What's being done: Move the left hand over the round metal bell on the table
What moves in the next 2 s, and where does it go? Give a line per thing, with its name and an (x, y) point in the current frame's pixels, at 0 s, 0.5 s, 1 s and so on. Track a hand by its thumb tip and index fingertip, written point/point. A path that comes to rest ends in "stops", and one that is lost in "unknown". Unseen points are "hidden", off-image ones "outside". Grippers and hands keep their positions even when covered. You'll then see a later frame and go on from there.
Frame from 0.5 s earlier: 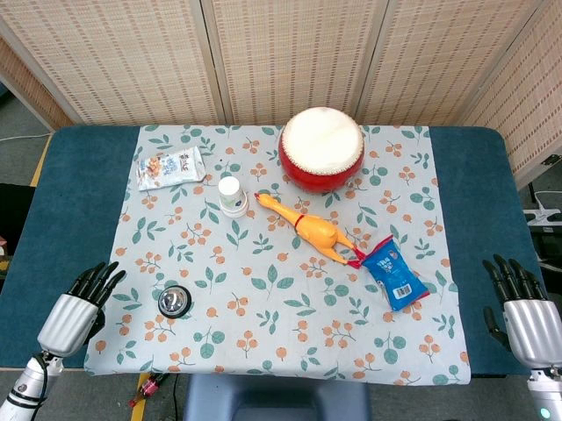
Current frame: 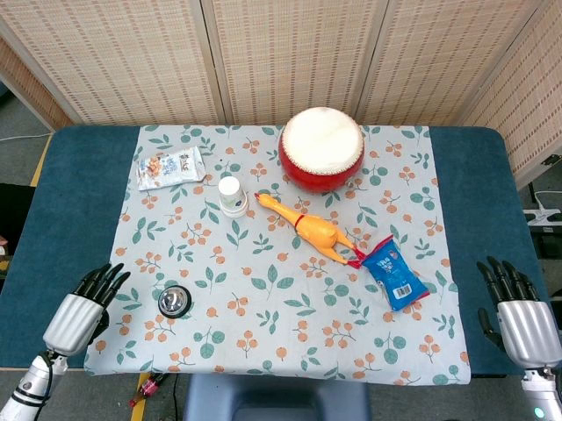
left robot hand: (106, 313)/(129, 274) (161, 302)/(185, 268) (171, 304)/(193, 274) (170, 308)/(191, 277) (167, 305)/(190, 273)
right robot hand: (482, 310)/(479, 263) (480, 318)/(475, 272) (475, 314)/(468, 268) stops

